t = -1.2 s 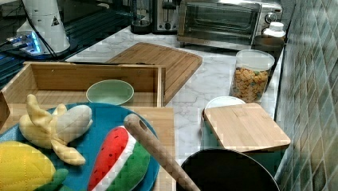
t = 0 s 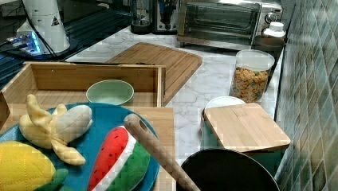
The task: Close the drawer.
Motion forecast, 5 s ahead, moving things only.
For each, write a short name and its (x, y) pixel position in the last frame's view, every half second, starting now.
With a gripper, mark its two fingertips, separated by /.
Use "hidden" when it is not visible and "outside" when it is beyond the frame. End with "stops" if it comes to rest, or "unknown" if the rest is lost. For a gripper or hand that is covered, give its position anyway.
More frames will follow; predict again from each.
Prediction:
wooden drawer: (88, 95) (88, 95) (88, 95) (88, 95) (88, 95) (88, 95) (88, 95) (87, 96) (86, 98) (81, 109) (77, 121)
robot gripper: (166, 24)/(168, 24) (155, 27)/(158, 26) (145, 29)/(148, 29) (137, 37)/(140, 37) (131, 49)/(134, 49) (124, 60)/(127, 60) (114, 66)/(117, 66) (104, 70)/(107, 69) (93, 71)/(96, 71) (90, 80)/(93, 80) (87, 90)/(91, 89)

